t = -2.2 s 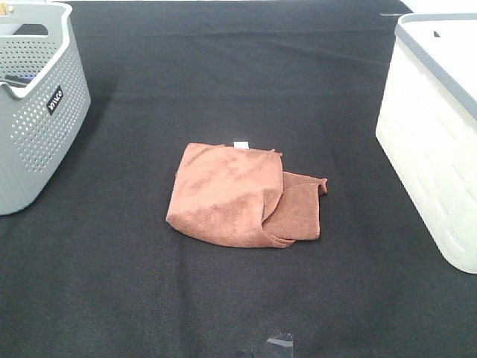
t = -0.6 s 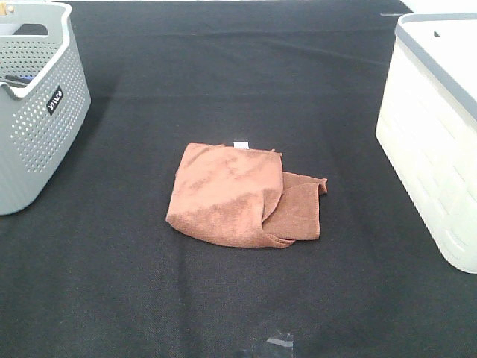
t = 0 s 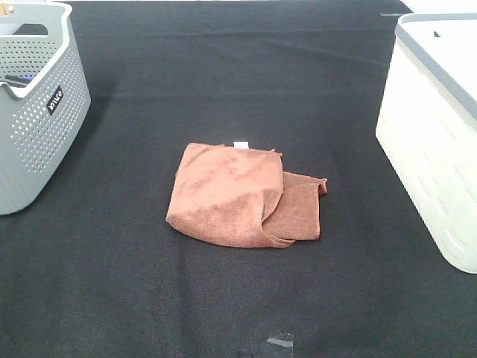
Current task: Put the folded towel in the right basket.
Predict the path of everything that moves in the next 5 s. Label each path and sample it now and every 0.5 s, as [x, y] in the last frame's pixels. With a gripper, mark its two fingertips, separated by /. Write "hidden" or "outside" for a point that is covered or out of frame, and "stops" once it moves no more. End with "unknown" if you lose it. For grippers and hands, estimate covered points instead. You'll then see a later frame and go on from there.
folded orange-brown towel: [240, 196] [240, 196] [240, 196] [240, 196] [240, 196] [240, 196] [240, 196] [240, 196] [240, 196] [240, 196] [230, 197]
black robot gripper: outside outside outside outside outside outside [303, 78]/[370, 110] [275, 144]/[336, 168] [274, 184]/[331, 203] [270, 189]/[326, 209] [224, 186]/[278, 206]

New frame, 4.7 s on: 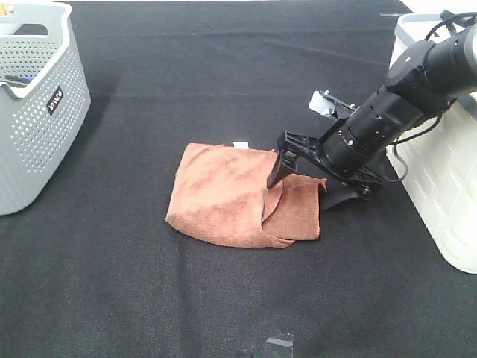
folded orange-brown towel: [240, 196] [224, 197] [217, 195] [253, 121] [376, 36] [471, 18] [467, 60] hidden hidden hidden hidden
black robot gripper: [268, 188]/[323, 208] [202, 185]/[256, 204] [198, 184]/[230, 193] [240, 106]/[256, 111] outside outside outside outside outside outside outside

